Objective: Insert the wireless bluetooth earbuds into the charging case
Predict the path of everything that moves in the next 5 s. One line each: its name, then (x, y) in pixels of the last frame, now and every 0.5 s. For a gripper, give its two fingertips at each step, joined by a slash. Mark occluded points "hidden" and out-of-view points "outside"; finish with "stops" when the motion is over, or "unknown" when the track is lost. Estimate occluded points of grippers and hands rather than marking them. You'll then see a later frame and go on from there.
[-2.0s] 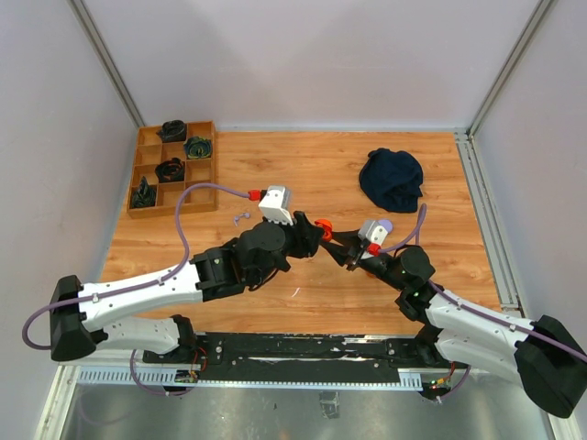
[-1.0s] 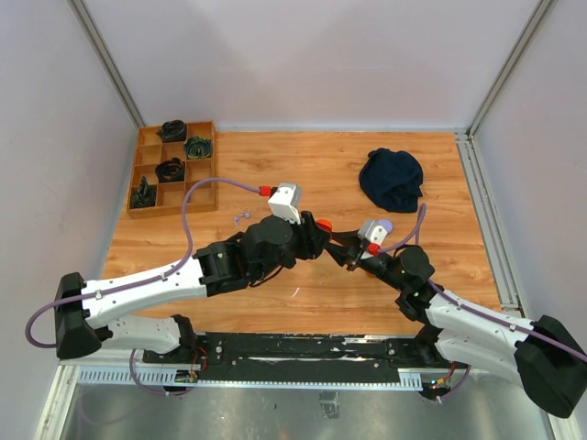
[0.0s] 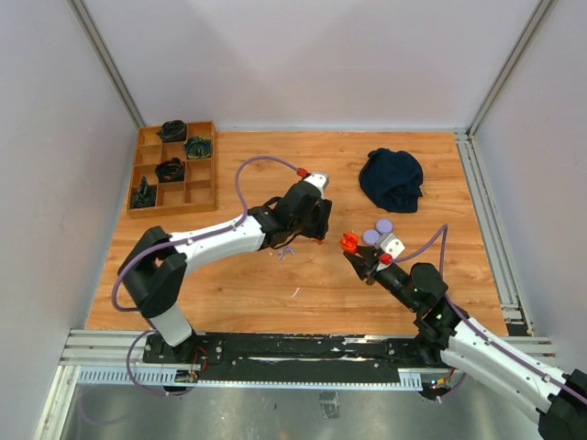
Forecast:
orange charging case: (349, 242) (353, 244) (353, 244) (353, 244) (354, 244) (354, 244) (354, 244) (354, 244) (351, 243) (343, 240) (336, 233)
robot's left gripper: (311, 222)/(327, 227) (318, 229)/(333, 236) (317, 237)/(331, 243) (312, 247)/(325, 252) (319, 237)/(329, 241) (318, 239)/(327, 242) (319, 240)/(325, 243) (318, 242)/(323, 244) (306, 237)/(310, 239) (306, 217)/(311, 219) (318, 217)/(323, 220)
robot's right gripper: (345, 250)/(351, 245) (350, 252)/(355, 247) (350, 253)/(355, 248) (350, 253)/(355, 248) (350, 253)/(356, 248) (351, 253)/(356, 248) (351, 253)/(356, 248) (351, 253)/(356, 248) (348, 253)/(354, 248) (339, 248)/(344, 243) (331, 242)/(336, 236)

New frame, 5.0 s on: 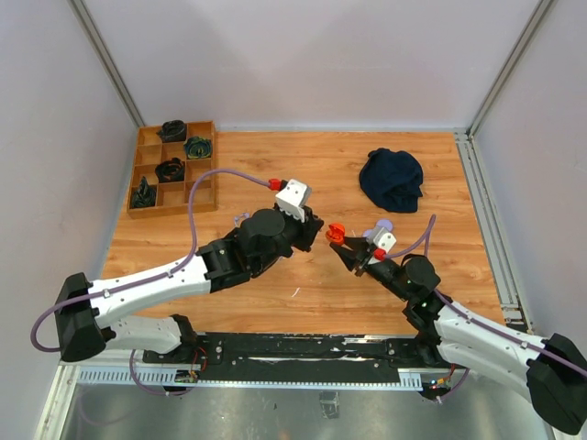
robot's left gripper: (319, 218)/(323, 220) (330, 222)/(335, 226) (333, 223)/(337, 227) (333, 223)/(337, 227) (334, 227)/(338, 232) (333, 230)/(337, 235) (334, 233)/(340, 240) (337, 231)/(352, 246) (335, 233)/(353, 247) (328, 235)/(348, 248) (320, 226)/(341, 238)

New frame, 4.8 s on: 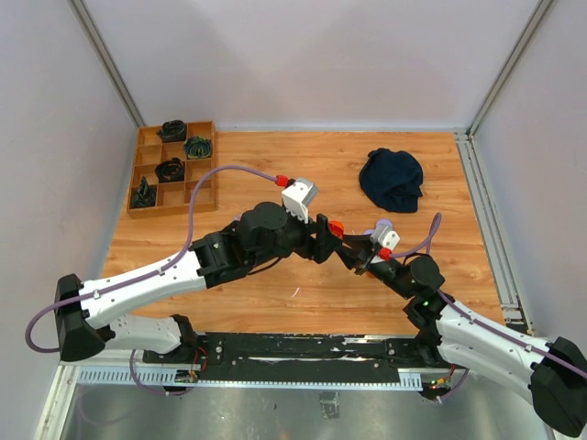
orange charging case: (335, 230) (336, 231) (336, 231) (335, 232) (330, 232) (321, 239) (320, 241) (320, 247) (334, 254) (347, 261) (354, 263)
robot's left gripper: (321, 227)/(342, 239) (322, 228)/(343, 241) (328, 236)/(344, 247) (335, 237)/(350, 249) (315, 218)/(333, 229) (307, 224)/(323, 235) (317, 234)/(327, 243) (315, 236)/(323, 246) (301, 224)/(314, 235) (244, 212)/(270, 218) (209, 211)/(241, 213)
robot's right gripper: (329, 240)/(334, 234) (330, 240)/(334, 234) (329, 240)/(334, 234) (329, 240)/(334, 234) (325, 241)/(329, 234) (317, 248)/(320, 241) (315, 250)/(317, 243) (315, 255)/(317, 248) (322, 258)/(325, 252) (345, 267)/(349, 265) (352, 271)/(358, 270)

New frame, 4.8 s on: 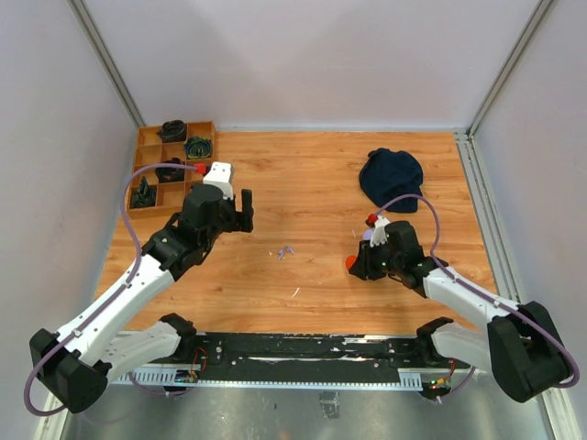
robot's left gripper: (220, 205)/(252, 209) (207, 210)/(240, 212) (205, 208)/(237, 210) (203, 209)/(236, 210) (202, 209)/(235, 209) (207, 209)/(239, 211) (233, 217)/(261, 221) (262, 231)/(284, 237) (282, 237)/(295, 242) (293, 245)/(302, 249) (300, 250)/(304, 252)
robot's right gripper: (351, 270)/(356, 269) (353, 271)/(360, 270) (354, 263)/(368, 259) (360, 246)/(379, 241) (362, 241)/(381, 237) (358, 239)/(373, 235) (338, 234)/(351, 225) (317, 244)/(324, 227) (303, 256)/(305, 236) (299, 258)/(299, 239) (297, 259)/(298, 240)

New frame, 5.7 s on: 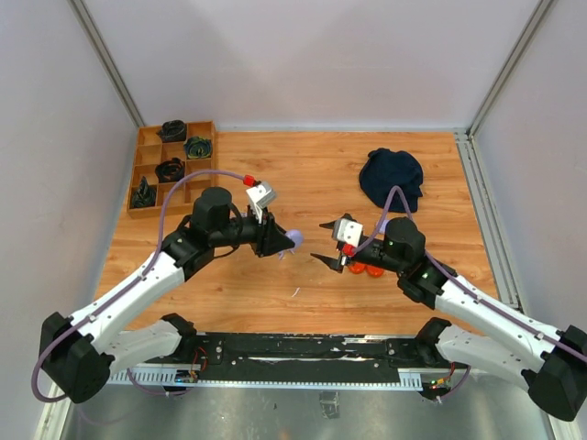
purple charging case: (293, 238) (296, 241) (299, 245) (299, 248) (299, 248) (300, 248) (299, 247) (302, 246) stops
robot's left gripper: (291, 239)/(295, 244) (295, 241)/(296, 248) (299, 244)/(300, 252) (299, 246)/(299, 257) (297, 247)/(298, 261) (296, 247)/(297, 255) (297, 247)/(297, 254) (299, 245)/(299, 253) (298, 237)/(301, 257) (295, 227)/(302, 249) (293, 216)/(303, 239)
robot's right gripper: (310, 254)/(318, 227) (300, 256)/(305, 235) (298, 253)/(300, 242) (298, 255)/(299, 246) (299, 255)/(300, 246) (299, 255)/(300, 247) (298, 255)/(299, 246) (297, 254)/(297, 245) (297, 254)/(298, 245) (298, 254)/(299, 245) (299, 258)/(300, 250)

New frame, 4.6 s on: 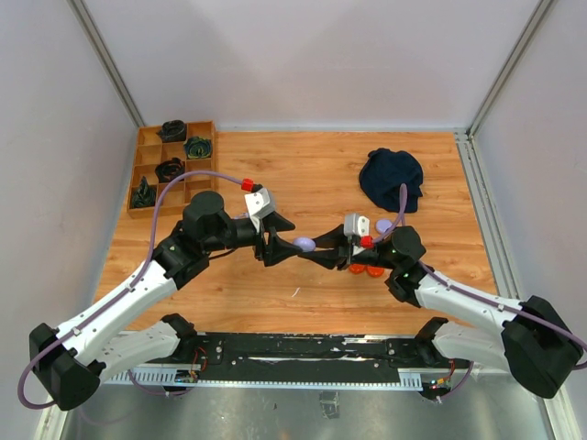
purple charging case: (304, 244) (307, 246) (317, 246) (325, 247) (327, 247) (327, 247) (328, 247) (327, 246) (324, 242) (321, 237) (320, 235)
purple earbud: hidden (281, 254) (281, 254) (281, 254) hidden (280, 255) (277, 258) hidden hidden (305, 225) hidden
robot's left gripper: (294, 227)/(302, 248) (292, 215)/(303, 238) (278, 219)/(299, 231) (266, 247)/(287, 250) (270, 247)/(285, 250) (275, 251)/(284, 252) (277, 251)/(281, 252) (278, 242)/(283, 243) (294, 228)/(298, 229) (309, 227)/(312, 230) (318, 228)/(321, 231)
robot's right gripper: (298, 254)/(299, 245) (301, 259)/(301, 251) (315, 258)/(318, 251) (322, 258)/(325, 251) (323, 257)/(326, 251) (323, 257)/(327, 251) (323, 256)/(327, 250) (323, 256)/(326, 250) (319, 251)/(322, 245) (315, 245)/(318, 239) (312, 242)/(315, 236)

